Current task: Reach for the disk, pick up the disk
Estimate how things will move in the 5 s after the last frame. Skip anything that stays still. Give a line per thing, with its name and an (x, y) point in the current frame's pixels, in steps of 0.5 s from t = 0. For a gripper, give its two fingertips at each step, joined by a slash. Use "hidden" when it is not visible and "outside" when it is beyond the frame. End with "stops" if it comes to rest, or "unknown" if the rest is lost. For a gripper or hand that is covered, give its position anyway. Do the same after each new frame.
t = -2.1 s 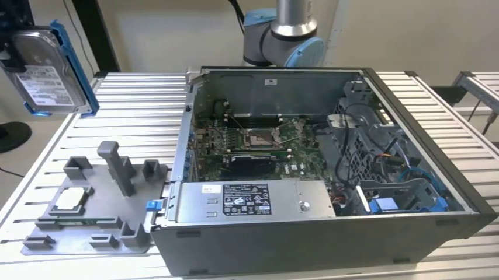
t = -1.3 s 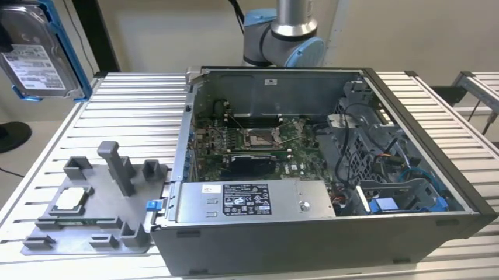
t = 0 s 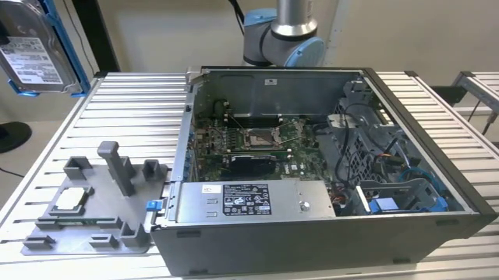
hard disk in blue caddy: (34, 45) (39, 46) (48, 46) (61, 46) (71, 47) (83, 47) (95, 47) (110, 47) (125, 47) (137, 47) (151, 47)
black robot gripper: (1, 44)/(6, 39) (6, 44)/(12, 39) (16, 44)/(22, 39) (29, 44)/(35, 39) (40, 44)/(46, 39) (53, 44)/(59, 39) (68, 44)/(73, 39) (85, 45)/(89, 39) (101, 45)/(105, 40) (114, 45)/(118, 40) (129, 45)/(133, 40)

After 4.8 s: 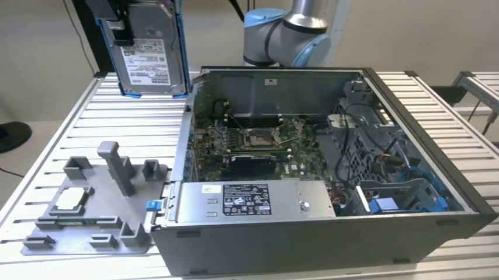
hard disk in blue caddy: (146, 47) (158, 47) (171, 47) (184, 47) (197, 47) (210, 47) (223, 47) (237, 47) (249, 47) (264, 47) (279, 47)
black robot gripper: (124, 45)/(128, 40) (138, 45)/(141, 40) (151, 45)/(154, 40) (165, 45)/(168, 40) (179, 46)/(182, 40) (193, 46)/(195, 40) (206, 46)/(207, 40) (219, 46)/(220, 40) (231, 46)/(232, 40) (247, 46)/(247, 40) (263, 46)/(262, 40)

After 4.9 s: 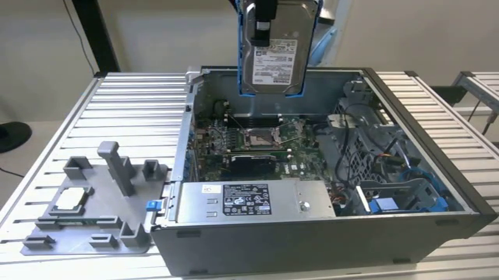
hard disk in blue caddy: (277, 47) (289, 47) (303, 47) (319, 47) (332, 47) (344, 47) (356, 47) (369, 47) (378, 47) (386, 47) (388, 47)
black robot gripper: (260, 46)/(260, 40) (273, 46)/(272, 40) (287, 46)/(286, 40) (303, 46)/(302, 40) (317, 46)/(315, 40) (330, 46)/(327, 40) (343, 46)/(339, 40) (355, 46)/(351, 40) (365, 46)/(361, 40) (373, 46)/(370, 40) (375, 46)/(371, 40)

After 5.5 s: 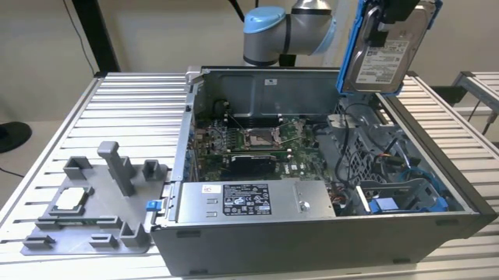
hard disk in blue caddy: (388, 47) (388, 47) (389, 48) (392, 51) (396, 53) (400, 56) (405, 59) (410, 64) (415, 69) (421, 73) (427, 79)
black robot gripper: (375, 46)/(371, 40) (375, 46)/(371, 40) (377, 48)/(373, 42) (380, 51)/(376, 45) (384, 54)/(379, 49) (387, 58)/(383, 52) (391, 61)/(387, 55) (396, 66)/(391, 60) (401, 72)/(396, 65) (406, 77)/(401, 70) (412, 83)/(407, 76)

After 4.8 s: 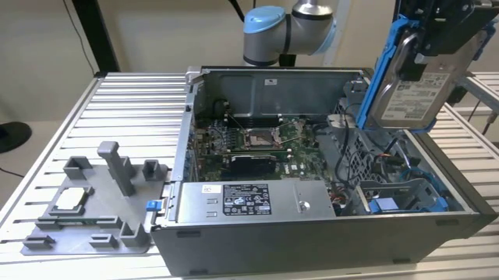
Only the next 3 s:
hard disk in blue caddy: (424, 76) (431, 83) (438, 91) (445, 98) (452, 104) (458, 110) (462, 115)
black robot gripper: (409, 80)/(404, 73) (417, 88)/(411, 80) (424, 96)/(419, 88) (433, 104)/(426, 96) (441, 113)/(434, 104) (447, 120)/(440, 111) (452, 125)/(445, 116)

